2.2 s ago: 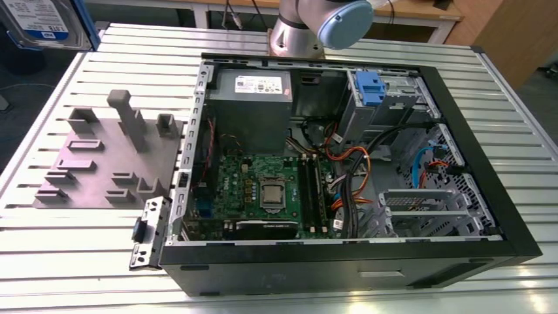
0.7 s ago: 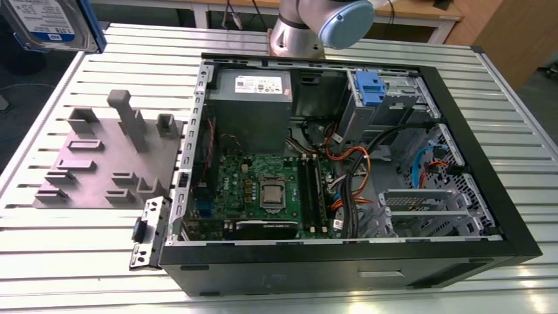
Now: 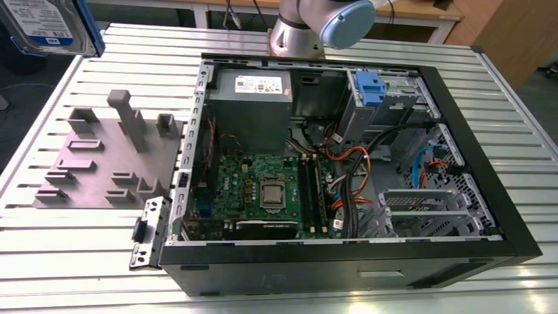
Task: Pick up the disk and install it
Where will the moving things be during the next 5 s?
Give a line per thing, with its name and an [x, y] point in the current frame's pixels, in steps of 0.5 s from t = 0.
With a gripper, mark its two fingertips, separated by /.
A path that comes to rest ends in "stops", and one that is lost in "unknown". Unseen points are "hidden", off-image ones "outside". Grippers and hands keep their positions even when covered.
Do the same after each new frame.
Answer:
hard disk in blue caddy: [42, 3] [45, 5] [48, 5] [51, 6] [54, 6] [57, 7] stops

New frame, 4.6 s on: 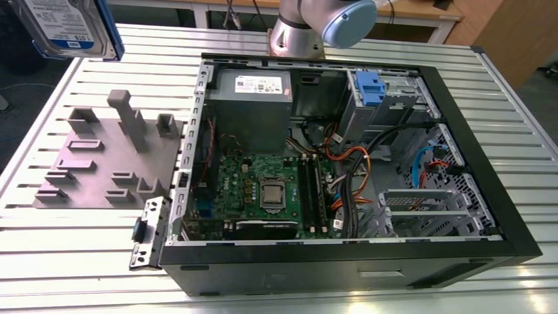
hard disk in blue caddy: [62, 8] [61, 9] [67, 11] [79, 13] [97, 15] [108, 17] [114, 20] [119, 23] [133, 25] [148, 27] [164, 28]
gripper: outside outside outside outside outside outside outside outside/[72, 1] outside/[90, 5] outside/[112, 7] outside/[129, 9]

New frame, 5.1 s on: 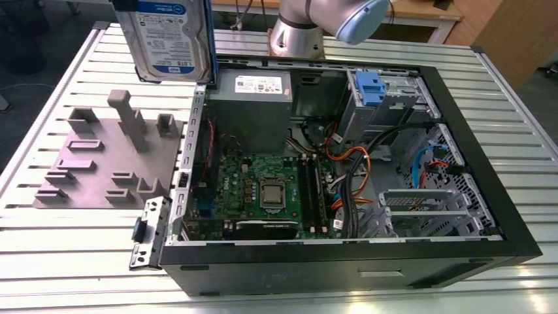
hard disk in blue caddy: [167, 28] [169, 28] [170, 28] [172, 29] [173, 29] [173, 29] [174, 29] [179, 31] [184, 32] [186, 38] [192, 42]
gripper: outside/[129, 9] outside/[131, 10] outside/[133, 10] outside/[135, 10] outside/[136, 10] outside/[136, 10] outside/[136, 10] outside/[140, 10] [154, 1]/[149, 12] [152, 9]/[147, 21] [161, 13]/[156, 25]

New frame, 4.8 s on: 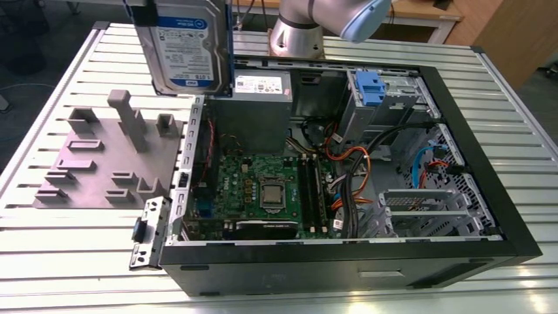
hard disk in blue caddy: [187, 42] [201, 43] [209, 44] [210, 44] [211, 44] [215, 44] [220, 45] [224, 50] [236, 53] [254, 54] [273, 55]
gripper: [155, 12]/[149, 24] [173, 14]/[168, 26] [180, 15]/[175, 27] [180, 15]/[176, 27] [180, 15]/[176, 27] [181, 15]/[177, 27] [193, 16]/[190, 29] [196, 22]/[192, 35] [206, 25]/[204, 38] [226, 27]/[224, 40] [245, 29]/[244, 41]

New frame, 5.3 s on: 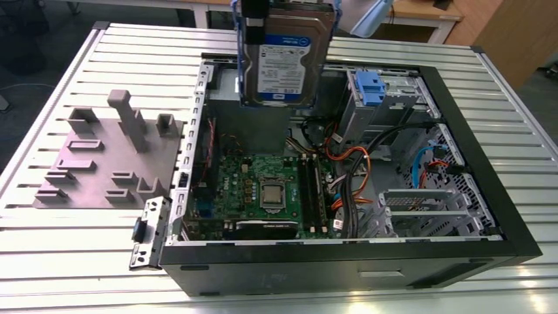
hard disk in blue caddy: [284, 55] [299, 56] [311, 57] [311, 57] [311, 57] [311, 57] [311, 57] [312, 59] [312, 62] [313, 66] [314, 69]
gripper: [256, 30]/[256, 42] [275, 31]/[276, 44] [283, 32]/[284, 45] [283, 32]/[284, 45] [283, 32]/[284, 45] [283, 32]/[284, 45] [283, 32]/[284, 45] [283, 34]/[284, 47] [283, 37]/[284, 50] [284, 41]/[285, 55] [284, 44]/[285, 58]

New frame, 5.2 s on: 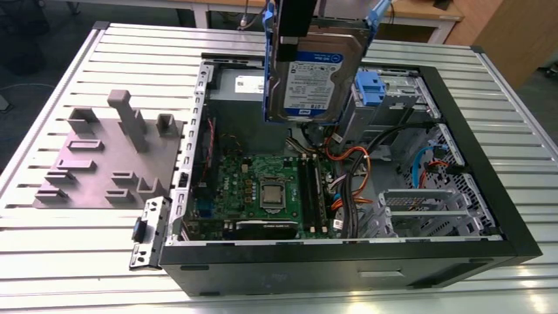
hard disk in blue caddy: [314, 71] [315, 74] [316, 76] [316, 77] [317, 79] [317, 81] [321, 83] [334, 85] [343, 87] [345, 92] [348, 104]
gripper: [284, 45]/[285, 59] [284, 48]/[285, 63] [284, 50]/[285, 64] [285, 50]/[286, 65] [285, 50]/[286, 65] [285, 53]/[286, 68] [289, 57]/[290, 72] [304, 58]/[306, 73] [312, 59]/[314, 75] [313, 67]/[316, 83] [315, 77]/[318, 94]

